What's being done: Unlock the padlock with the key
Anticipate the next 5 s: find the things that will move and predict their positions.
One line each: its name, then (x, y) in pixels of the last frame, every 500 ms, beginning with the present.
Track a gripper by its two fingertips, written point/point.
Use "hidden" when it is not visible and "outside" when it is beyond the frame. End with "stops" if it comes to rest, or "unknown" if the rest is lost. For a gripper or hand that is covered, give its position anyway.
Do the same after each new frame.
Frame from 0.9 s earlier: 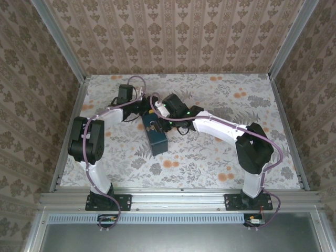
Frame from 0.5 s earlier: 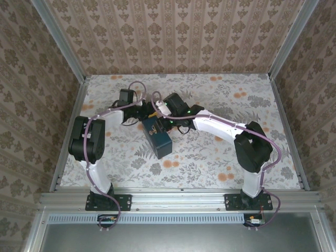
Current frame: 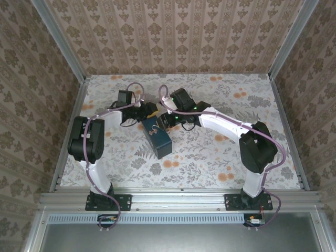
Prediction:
blue Starry Night tin box: (157, 137) (157, 137) (157, 137) (157, 137) (153, 143) stops
small padlock with keys: (161, 125) (161, 126) (161, 128) (161, 128) (156, 134) stops
robot's right gripper: (158, 124)/(163, 121) (160, 125)/(165, 123) (161, 130)/(164, 128) (162, 129)/(163, 128) (156, 134)/(159, 132) (156, 131)/(160, 129) (157, 128)/(162, 125) (155, 131)/(159, 128) (154, 133)/(158, 129) (155, 135)/(157, 132) (154, 132)/(155, 131)

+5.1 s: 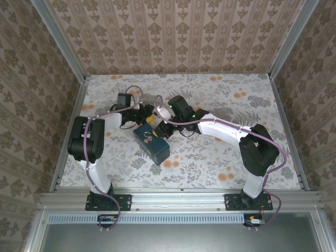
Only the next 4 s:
blue Starry Night tin box: (151, 143) (151, 143) (151, 143) (151, 143) (151, 143) (150, 143) (155, 133) (161, 123) (162, 124)
small padlock with keys: (153, 134) (172, 130) (192, 127) hidden hidden hidden hidden hidden (198, 133)
robot's left gripper: (155, 118)/(158, 113) (152, 117)/(156, 112) (142, 116)/(147, 110) (132, 115)/(137, 110) (130, 118)/(136, 113) (130, 120)/(136, 114) (129, 116)/(134, 110) (127, 110)/(133, 105) (120, 112)/(134, 106)
robot's right gripper: (154, 132)/(155, 131) (160, 127)/(161, 127) (192, 126)/(193, 126) (183, 128)/(192, 124) (153, 146)/(165, 133) (149, 149)/(159, 138) (161, 127)/(170, 127) (166, 123)/(175, 128) (183, 115)/(200, 111)

